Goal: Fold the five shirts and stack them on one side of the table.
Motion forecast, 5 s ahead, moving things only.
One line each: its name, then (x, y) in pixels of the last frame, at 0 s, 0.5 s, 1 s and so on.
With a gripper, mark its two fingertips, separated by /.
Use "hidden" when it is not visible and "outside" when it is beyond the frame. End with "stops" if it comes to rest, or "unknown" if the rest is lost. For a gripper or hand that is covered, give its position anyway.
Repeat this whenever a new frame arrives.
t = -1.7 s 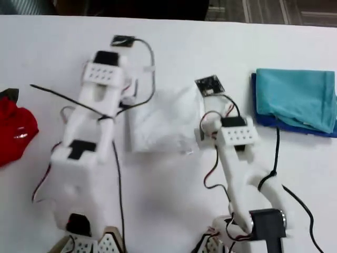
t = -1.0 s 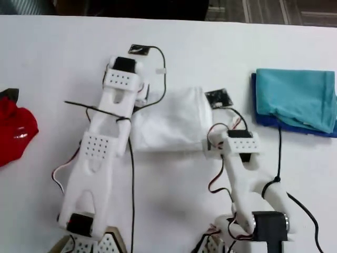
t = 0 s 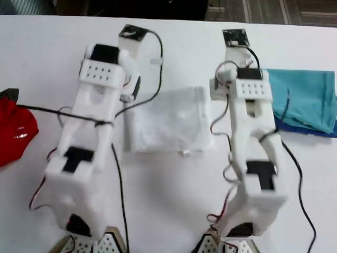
left gripper: (121, 101)/(128, 103) (125, 124)/(131, 126) (128, 147)/(134, 149) (115, 145)/(121, 147) (102, 143)/(109, 145) (90, 141)/(96, 142) (63, 149)/(69, 148) (63, 154)/(70, 153) stops
right gripper: (221, 99)/(227, 98) (207, 99)/(214, 98) (194, 99)/(201, 98) (193, 101)/(201, 100) (192, 103)/(200, 102) (191, 104)/(200, 103) (186, 110)/(199, 106) (186, 115)/(200, 110) (187, 115)/(200, 111) (189, 115)/(200, 112) (191, 115)/(199, 113)

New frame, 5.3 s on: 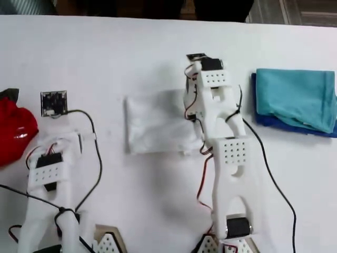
white folded shirt: (170, 122) (199, 101) (246, 83) (280, 74) (290, 78) (296, 84) (298, 87) stops
right gripper: (193, 115)/(199, 113) (218, 93)/(225, 91) (254, 79)/(261, 78) (298, 75)/(304, 75) (313, 82)/(319, 81) (321, 90)/(327, 89) (318, 91)/(326, 91) (308, 87)/(319, 89) (300, 89)/(312, 91) (295, 99)/(304, 100) (273, 96)/(280, 97)

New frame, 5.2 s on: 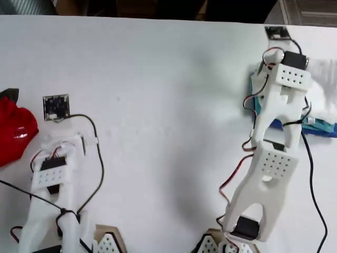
left gripper: (67, 160)/(74, 159) (67, 160)/(74, 159) (68, 160)/(75, 159) (69, 161)/(76, 160) (71, 162)/(77, 162) (60, 161)/(67, 160) (35, 157)/(42, 155) outside outside outside outside
right gripper: (259, 92)/(266, 93) (264, 106)/(271, 108) (277, 87)/(283, 89) (308, 88)/(315, 91) (307, 98)/(313, 101) (302, 92)/(309, 94) (283, 74)/(290, 75) (235, 108)/(242, 105) (229, 160)/(235, 157) (227, 163)/(234, 160) (227, 163)/(234, 160)

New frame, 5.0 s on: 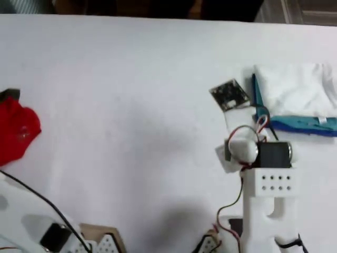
red shirt: (14, 131) (14, 131) (14, 131) (14, 131) (15, 128) (87, 95) (60, 118) (41, 135) (32, 146) (29, 151) (29, 151)
black shirt with white face print: (9, 96) (9, 96) (9, 96) (9, 96) (10, 96) (51, 64) (71, 87) (61, 102) (46, 111) (39, 115) (39, 115)
left gripper: outside outside outside outside outside (38, 22)/(43, 23) (12, 42)/(18, 39) outside outside (2, 104)/(20, 99) (17, 110)/(35, 104)
right gripper: (227, 163)/(234, 160) (227, 163)/(234, 160) (227, 163)/(234, 160) (227, 163)/(234, 160) (222, 172)/(229, 169) (227, 177)/(234, 175) (229, 177)/(236, 175) stops

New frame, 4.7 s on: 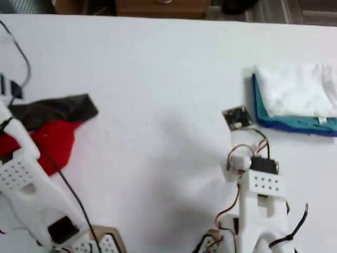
red shirt: (29, 151) (29, 151) (29, 151) (29, 151) (29, 151) (29, 151) (30, 151) (30, 152) (30, 152) (30, 152) (9, 163)
black shirt with white face print: (39, 115) (39, 115) (39, 115) (39, 115) (39, 115) (40, 113) (50, 96) (77, 91) (110, 101) stops
left gripper: (2, 104)/(20, 99) (27, 114)/(45, 107) (31, 110)/(37, 106) (33, 112)/(43, 107) (36, 114)/(46, 109) (40, 110)/(47, 106) (71, 83)/(77, 83) (96, 74)/(106, 75) (104, 84)/(121, 86) (52, 141)/(66, 144) outside
right gripper: (231, 176)/(237, 173) (231, 176)/(237, 173) (231, 176)/(237, 173) (230, 176)/(237, 173) (230, 176)/(237, 173) (230, 176)/(237, 174) (230, 177)/(236, 174) (230, 176)/(237, 174) (230, 174)/(237, 172) (219, 165)/(226, 163) (202, 148)/(210, 145)

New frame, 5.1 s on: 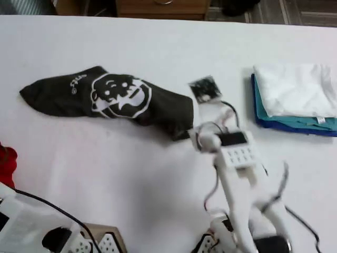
black shirt with white face print: (110, 101) (114, 106) (119, 111) (133, 126) (127, 132) (119, 136) (117, 139) stops
left gripper: outside outside (52, 93)/(59, 92) (93, 100)/(102, 100) (77, 120)/(86, 117) (54, 135)/(61, 128) (56, 118)/(68, 111) (79, 112)/(92, 108) (91, 104)/(106, 106) (92, 121)/(109, 126) (95, 118)/(105, 120)
right gripper: (198, 144)/(207, 141) (191, 140)/(199, 137) (184, 136)/(192, 133) (204, 166)/(211, 163) (212, 161)/(219, 159) (211, 147)/(218, 145) (191, 129)/(200, 126) (185, 126)/(193, 123) (184, 126)/(191, 124) stops

